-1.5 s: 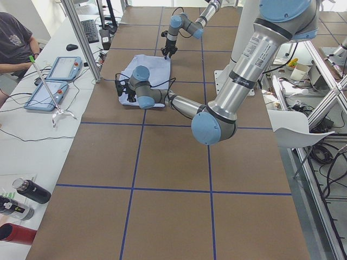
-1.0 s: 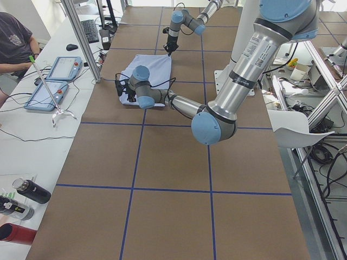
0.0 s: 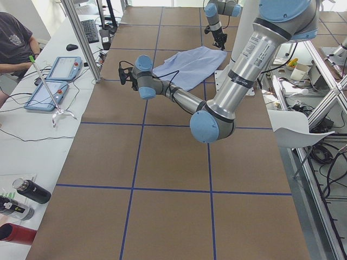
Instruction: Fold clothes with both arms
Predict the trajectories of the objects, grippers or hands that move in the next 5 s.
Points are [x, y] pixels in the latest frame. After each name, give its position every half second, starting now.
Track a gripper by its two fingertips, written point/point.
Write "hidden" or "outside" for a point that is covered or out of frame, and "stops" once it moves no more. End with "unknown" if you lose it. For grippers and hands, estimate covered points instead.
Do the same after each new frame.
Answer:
light blue shirt: [190, 67] [190, 67] [191, 67] [191, 67] [191, 67] [190, 67] [185, 70] [170, 76] [160, 81] stops
robot's left gripper: [133, 87]/[132, 81] [154, 88]/[152, 81] [175, 92]/[173, 85] [181, 95]/[179, 88] [180, 96]/[178, 90] [178, 93]/[177, 91] [162, 93]/[162, 93] [128, 92]/[128, 92] [116, 91]/[116, 85] [121, 89]/[122, 80] [126, 91]/[127, 81]
robot's right gripper: [223, 50]/[223, 49] [205, 50]/[213, 45] [176, 47]/[184, 43] [164, 48]/[172, 43] [161, 49]/[168, 45] [160, 49]/[168, 45] [161, 49]/[168, 45] [161, 49]/[168, 45] [165, 52]/[173, 48] [181, 64]/[189, 61] [189, 69]/[198, 67]

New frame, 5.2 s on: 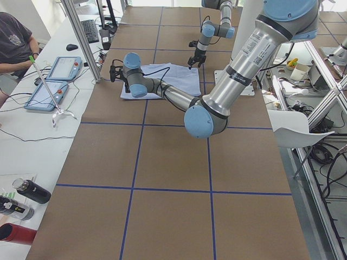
robot's left gripper: [127, 91]/[127, 81] [127, 90]/[127, 80] [128, 89]/[128, 79] [152, 86]/[151, 77] [183, 89]/[180, 81] [199, 96]/[196, 88] [204, 97]/[201, 91] [203, 94]/[203, 93] [205, 86]/[204, 86] [195, 75]/[195, 75] [170, 69]/[170, 68]
robot's right gripper: [190, 69]/[198, 67] [191, 69]/[197, 68] [194, 68]/[194, 68] [195, 66]/[195, 66] [198, 66]/[198, 66] [198, 66]/[198, 65] [198, 65]/[198, 65] [198, 65]/[198, 65] [200, 62]/[200, 62] [194, 54]/[195, 54] [176, 52]/[176, 52]

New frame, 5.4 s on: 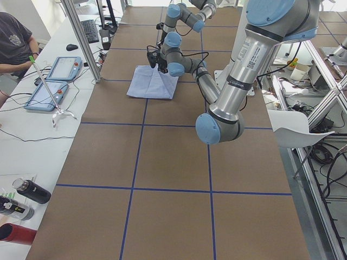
light blue shirt: [154, 81] [152, 80] [149, 79] [147, 79] stops
robot's left gripper: [158, 70]/[158, 70] [145, 75]/[145, 75] [136, 81]/[136, 81] [131, 84]/[131, 84] [128, 88]/[127, 82] [129, 88]/[128, 80] [133, 92]/[133, 84] [130, 108]/[134, 95] [124, 137]/[134, 124] [119, 159]/[131, 145] [126, 165]/[137, 150]
robot's right gripper: [162, 55]/[162, 55] [150, 57]/[151, 57] [144, 61]/[144, 61] [141, 62]/[142, 62] [133, 60]/[139, 59] [136, 57]/[145, 54] [144, 56]/[153, 53] [147, 40]/[155, 36] [159, 21]/[163, 16] [169, 8]/[169, 3] [172, 6]/[170, 1]

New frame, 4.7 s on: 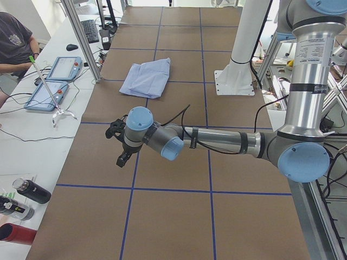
robot's left gripper: [123, 164]/[134, 149] [128, 165]/[138, 149] [130, 170]/[138, 153] [139, 177]/[146, 160] [141, 179]/[147, 161] [140, 176]/[147, 158] [140, 174]/[147, 156] [139, 176]/[147, 158] [135, 170]/[143, 153] [135, 165]/[144, 148] [134, 164]/[143, 147]

